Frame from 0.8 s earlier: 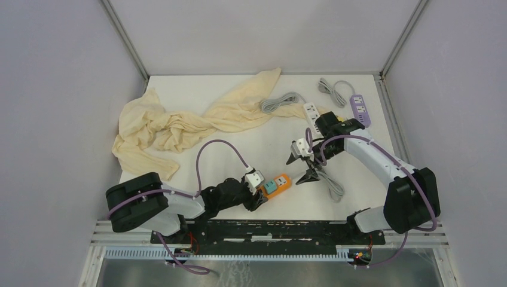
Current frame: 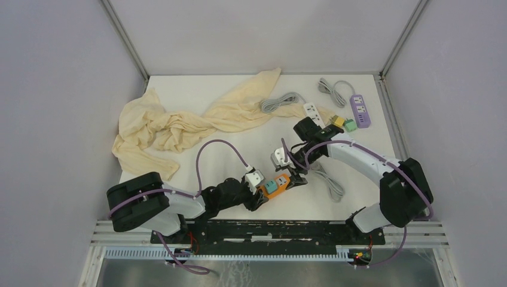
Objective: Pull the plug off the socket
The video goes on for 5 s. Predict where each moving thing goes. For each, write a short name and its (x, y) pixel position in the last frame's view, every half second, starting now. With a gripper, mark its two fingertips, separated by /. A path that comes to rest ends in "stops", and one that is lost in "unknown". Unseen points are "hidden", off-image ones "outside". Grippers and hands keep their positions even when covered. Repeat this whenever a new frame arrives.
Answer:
teal plug: (271, 187) (272, 189) (273, 188) (274, 187) (275, 185) (276, 182) (276, 184) (278, 180) (278, 177) (296, 164) (331, 141)
robot's left gripper: (262, 189)/(269, 198) (264, 190)/(270, 199) (264, 188)/(272, 200) (261, 187)/(271, 201) (262, 188)/(269, 198) (263, 185)/(270, 195) (263, 187)/(269, 196) (264, 186)/(270, 195) (263, 185)/(269, 195) (262, 185)/(269, 195) (253, 178)/(268, 191)
robot's right gripper: (285, 189)/(276, 171) (276, 196)/(270, 184) (275, 191)/(271, 185) (275, 188)/(272, 183) (275, 188)/(272, 183) (278, 184)/(275, 178) (274, 186)/(272, 180) (278, 186)/(274, 181) (273, 182)/(272, 176) (283, 176)/(280, 170) (318, 136)/(321, 131)

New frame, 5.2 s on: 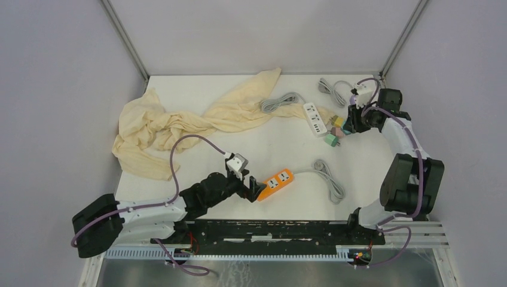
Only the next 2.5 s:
teal plug: (348, 130) (353, 135) (356, 139) stops
robot's left gripper: (249, 171)/(266, 183) (240, 158)/(255, 166) (242, 133)/(257, 140) (234, 104)/(252, 111) (218, 100)/(237, 106) (214, 110)/(232, 120)
robot's right gripper: (344, 127)/(349, 125) (348, 135)/(361, 136) (356, 109)/(380, 103) (354, 88)/(378, 81) (359, 87)/(384, 83) (358, 91)/(384, 86)

